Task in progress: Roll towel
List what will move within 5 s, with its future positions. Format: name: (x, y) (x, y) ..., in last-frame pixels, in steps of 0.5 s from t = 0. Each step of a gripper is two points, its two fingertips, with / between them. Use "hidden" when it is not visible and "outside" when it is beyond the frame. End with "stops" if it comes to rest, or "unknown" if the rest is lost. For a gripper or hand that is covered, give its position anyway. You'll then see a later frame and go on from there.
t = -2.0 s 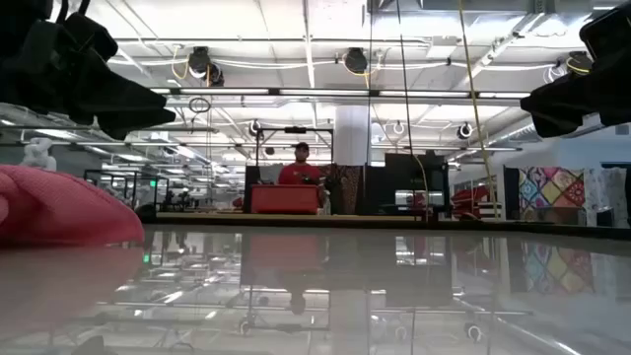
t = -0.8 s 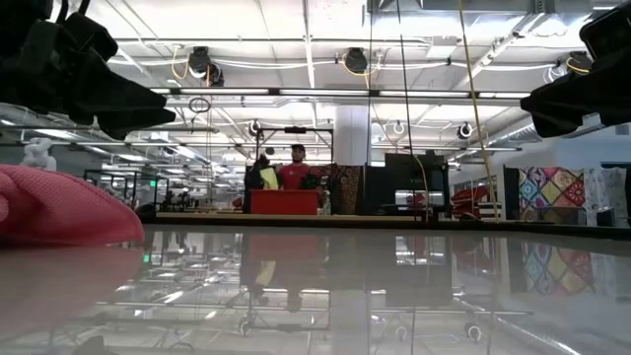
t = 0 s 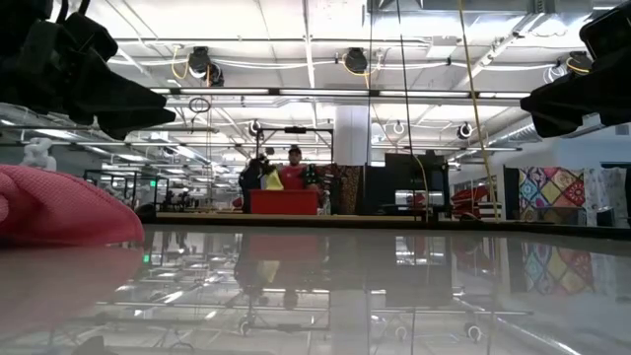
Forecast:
robot's left gripper: (174, 114)/(164, 100) (174, 114)/(164, 100) (174, 114)/(164, 100) (174, 114)/(164, 100) (174, 114)/(164, 100) (174, 114)/(164, 100) (174, 114)/(164, 100) (174, 114)/(164, 100) (174, 114)/(164, 100) (172, 8)/outside outside
robot's right gripper: (540, 96)/(522, 103) (540, 96)/(522, 103) (540, 96)/(522, 103) (540, 96)/(522, 103) (540, 96)/(522, 103) (540, 96)/(522, 103) (540, 96)/(522, 103) (536, 71)/(520, 84) (508, 35)/(502, 58) (508, 29)/(502, 51) (509, 29)/(503, 51)

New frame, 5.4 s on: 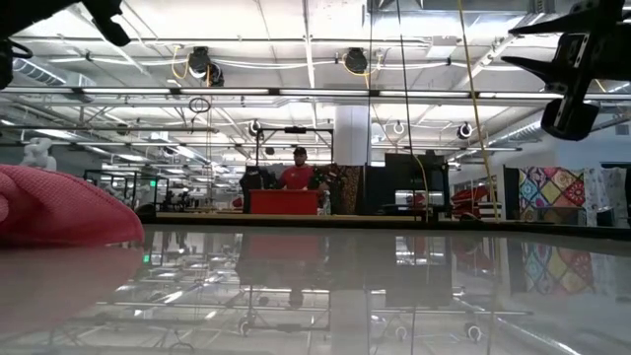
robot's left gripper: outside outside outside (171, 5)/outside (177, 28)/outside (177, 29)/outside (177, 24)/outside (174, 15)/outside (175, 17)/outside (179, 62)/(167, 29) (178, 71)/(167, 38)
robot's right gripper: (508, 35)/(502, 57) (508, 35)/(502, 57) (508, 37)/(502, 60) (508, 37)/(502, 59) (506, 33)/(500, 55) (501, 32)/(497, 52) outside outside outside (249, 7)/(250, 22) (92, 100)/(119, 110)

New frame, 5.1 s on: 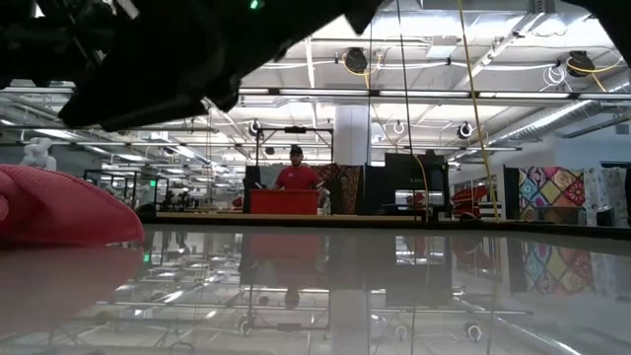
pink towel: (51, 207) (57, 210) (92, 200) (181, 142) (250, 120) (319, 98) (350, 95) (294, 97) (254, 132) (279, 204) (284, 219)
robot's left gripper: (178, 71)/(167, 38) (179, 71)/(167, 39) (180, 73)/(170, 41) (180, 42)/(168, 8) (190, 27)/outside outside outside (251, 60)/(249, 57) (244, 63)/(244, 63) (180, 227)/(155, 236) (197, 182)/(171, 187)
robot's right gripper: (75, 117)/(108, 123) (24, 185)/(61, 182) (125, 131)/(125, 131) outside outside outside outside outside outside (448, 168)/(444, 172) (438, 182)/(435, 183)

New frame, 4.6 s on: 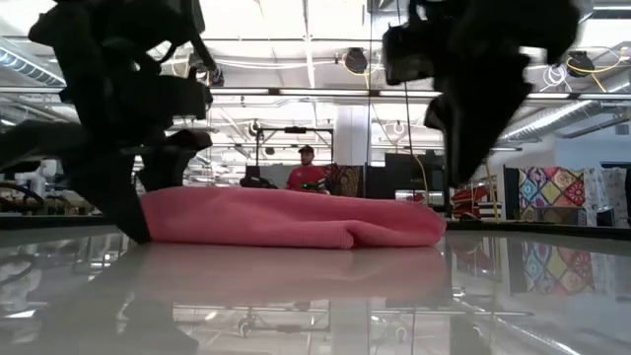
pink towel: (284, 219) (284, 219) (284, 219) (283, 220) (282, 222) (284, 223) (292, 197) (298, 151) (287, 116) (312, 172) (383, 238)
robot's left gripper: (179, 229)/(146, 242) (205, 178)/(184, 182) (241, 162)/(237, 158) (251, 217)/(247, 215) (250, 220)/(250, 219) (249, 234)/(243, 231) (272, 155)/(272, 155) (245, 71)/(245, 71) outside (272, 103)/(269, 103) (271, 122)/(252, 104)
robot's right gripper: (465, 182)/(457, 188) (432, 185)/(430, 183) (420, 230)/(422, 231) (414, 228)/(416, 229) (414, 228)/(415, 229) (416, 229)/(417, 229) (430, 216)/(430, 216) (421, 96)/(421, 96) outside (479, 119)/(478, 120) (433, 86)/(428, 107)

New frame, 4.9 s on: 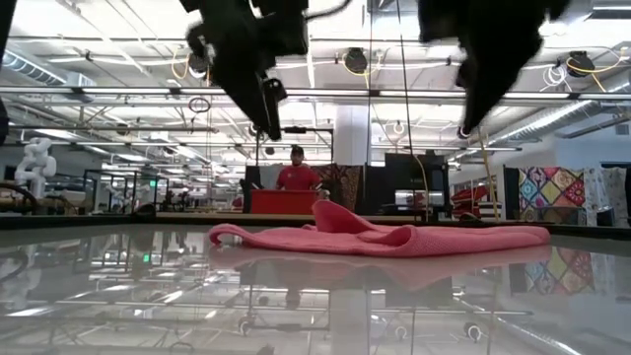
pink towel: (383, 238) (383, 238) (383, 238) (385, 237) (392, 223) (409, 178) (371, 105) (325, 63) (343, 99) (350, 164) (367, 158)
robot's left gripper: (277, 134)/(264, 123) (242, 164)/(215, 156) (231, 221)/(201, 222) (236, 245)/(213, 249) (213, 251)/(212, 251) (199, 220)/(199, 219) outside outside (238, 34)/(238, 34) (179, 117)/(178, 117) (178, 118)/(178, 118)
robot's right gripper: (467, 119)/(462, 131) (384, 175)/(382, 183) (364, 213)/(365, 215) (381, 242)/(381, 241) (393, 180)/(393, 180) (437, 67)/(437, 67) outside outside (418, 17)/(418, 17) (463, 62)/(463, 62) (498, 48)/(498, 48)

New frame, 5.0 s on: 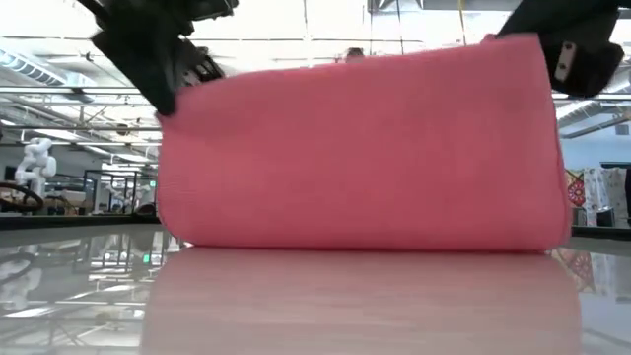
pink towel: (367, 158) (382, 186) (396, 215) (388, 220) (426, 230) (430, 236) (422, 236) (413, 237) (395, 237) (363, 235) (331, 233)
robot's left gripper: (178, 118)/(178, 118) (236, 178)/(235, 178) (262, 184)/(262, 184) (252, 198)/(252, 198) (261, 209)/(259, 210) (271, 205)/(268, 204) (296, 182)/(291, 184) (318, 216)/(309, 218) (273, 239)/(267, 238) (343, 176)/(346, 148) (308, 198)/(302, 195)
robot's right gripper: (498, 48)/(498, 48) (514, 151)/(514, 151) (510, 172)/(510, 172) (487, 181)/(487, 181) (501, 195)/(503, 195) (506, 198)/(526, 198) (468, 147)/(483, 168) (499, 194)/(510, 206) (487, 248)/(493, 248) (426, 229)/(432, 229) (392, 143)/(397, 150)

